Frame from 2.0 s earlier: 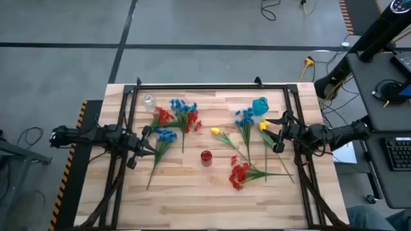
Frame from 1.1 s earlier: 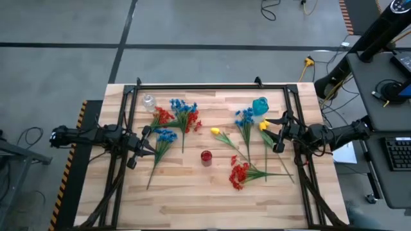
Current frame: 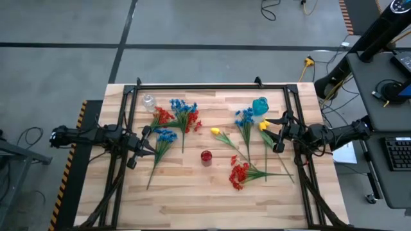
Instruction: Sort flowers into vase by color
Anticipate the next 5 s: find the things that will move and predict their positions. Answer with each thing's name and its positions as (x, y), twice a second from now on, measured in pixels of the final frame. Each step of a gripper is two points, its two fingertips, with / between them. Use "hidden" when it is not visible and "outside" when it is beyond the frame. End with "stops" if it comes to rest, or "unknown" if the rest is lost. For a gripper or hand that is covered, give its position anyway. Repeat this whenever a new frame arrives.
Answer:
robot's left gripper: (159, 155)/(159, 155) (159, 155)/(159, 155) (159, 155)/(159, 155) (152, 146)/(152, 146) (147, 142)/(147, 142) (161, 133)/(161, 133) (174, 145)/(174, 145) (165, 155)/(165, 155) (157, 153)/(162, 155) stops
robot's right gripper: (260, 131)/(262, 123) (260, 131)/(262, 123) (260, 131)/(262, 123) (263, 129)/(263, 122) (263, 129)/(263, 122) (261, 134)/(260, 127) (255, 136)/(255, 130) (249, 136)/(251, 130) (246, 137)/(249, 131) stops

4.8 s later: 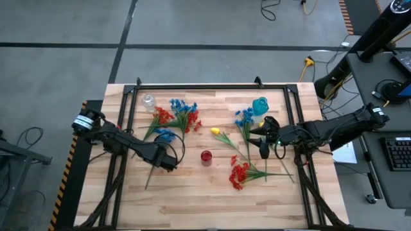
blue flower bunch: (160, 151) (159, 151) (165, 143) (169, 121) (157, 99) (140, 81) (136, 77) (137, 75) stops
robot's left gripper: (155, 154)/(160, 156) (159, 156)/(160, 156) (166, 152)/(166, 152) (168, 115)/(168, 115) (163, 97)/(163, 97) (143, 79)/(143, 79) (140, 78)/(140, 78) (140, 75)/(140, 75) (142, 75)/(142, 75) (142, 76)/(142, 76) (143, 79)/(144, 79)
robot's right gripper: (246, 139)/(248, 133) (246, 139)/(248, 133) (246, 139)/(248, 133) (246, 139)/(248, 132) (243, 139)/(245, 132) (239, 141)/(241, 133) stops

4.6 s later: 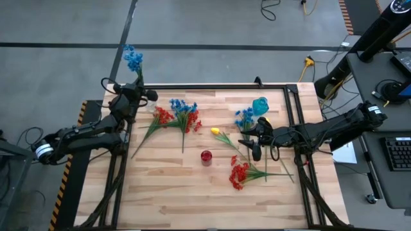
robot's left gripper: (142, 77)/(142, 77) (144, 79)/(144, 79) (142, 81)/(148, 82) (141, 85)/(151, 87) (141, 88)/(151, 91) (149, 97)/(158, 103) (163, 122)/(168, 131) (172, 134)/(178, 142) (177, 136)/(184, 144) (178, 142)/(185, 150) (177, 154)/(184, 162)
robot's right gripper: (238, 140)/(240, 133) (238, 140)/(240, 133) (238, 140)/(240, 133) (238, 140)/(240, 133) (238, 140)/(240, 133) (237, 138)/(239, 131) (238, 133)/(240, 126) (243, 128)/(247, 121) (250, 134)/(256, 129) (258, 144)/(263, 139) (266, 163)/(270, 157)

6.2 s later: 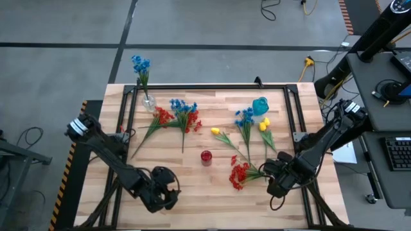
yellow tulip: (231, 145) (231, 145) (231, 145) (231, 145) (231, 145) (230, 144) (229, 143) (229, 124) (242, 102) (269, 73) (275, 67)
robot's left gripper: (175, 182)/(181, 191) (179, 179)/(183, 190) (183, 169)/(187, 180) (176, 159)/(181, 170) (175, 154)/(180, 166) (175, 153)/(181, 165) stops
robot's right gripper: (269, 181)/(272, 173) (267, 179)/(268, 171) (257, 167)/(260, 159) (243, 155)/(247, 147) (231, 149)/(236, 140) (229, 148)/(232, 141) (228, 143)/(228, 143) (227, 124)/(227, 124) (238, 100)/(238, 100) (267, 74)/(267, 74) (274, 67)/(274, 67)

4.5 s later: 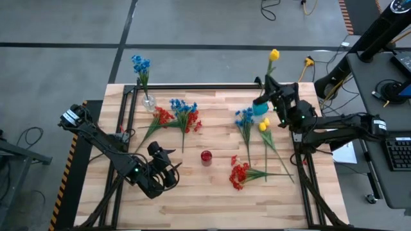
yellow tulip: (269, 73) (275, 67) (270, 69) (270, 75) (271, 81) stops
robot's left gripper: (176, 151)/(182, 162) (176, 150)/(182, 162) (176, 150)/(182, 161) (176, 150)/(181, 161) (176, 150)/(182, 161) (177, 151)/(183, 162) (171, 150)/(178, 160) (163, 148)/(169, 159) (168, 148)/(171, 159) (172, 136)/(175, 147) (164, 142)/(168, 152)
robot's right gripper: (267, 74)/(267, 74) (274, 67)/(274, 67) (269, 69)/(269, 69) (269, 73)/(270, 73) (267, 78)/(273, 77) (266, 85)/(275, 83) (265, 90)/(274, 88) (262, 104)/(270, 102) (258, 116)/(265, 114) (253, 128)/(259, 123) (255, 148)/(260, 143)

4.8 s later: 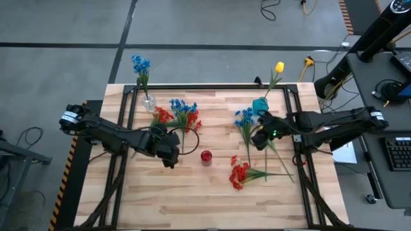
blue flower bunch: (245, 130) (245, 130) (245, 130) (245, 130) (245, 130) (245, 130) (237, 130) (230, 121) (219, 122) (211, 129) (209, 132)
robot's left gripper: (171, 137)/(175, 147) (161, 144)/(166, 155) (159, 157)/(164, 167) (161, 157)/(166, 167) (162, 154)/(168, 165) (165, 153)/(171, 164) (182, 161)/(184, 173) (192, 162)/(192, 175) (200, 151)/(201, 165) (202, 145)/(204, 160) (209, 139)/(209, 154)
robot's right gripper: (251, 139)/(256, 135) (279, 158)/(286, 153) (278, 150)/(285, 146) (262, 153)/(268, 148) (249, 150)/(255, 145) (243, 146)/(249, 142) (243, 143)/(244, 143) (239, 133)/(239, 133) (225, 134)/(225, 134) (216, 145)/(216, 145) (216, 145)/(216, 145)

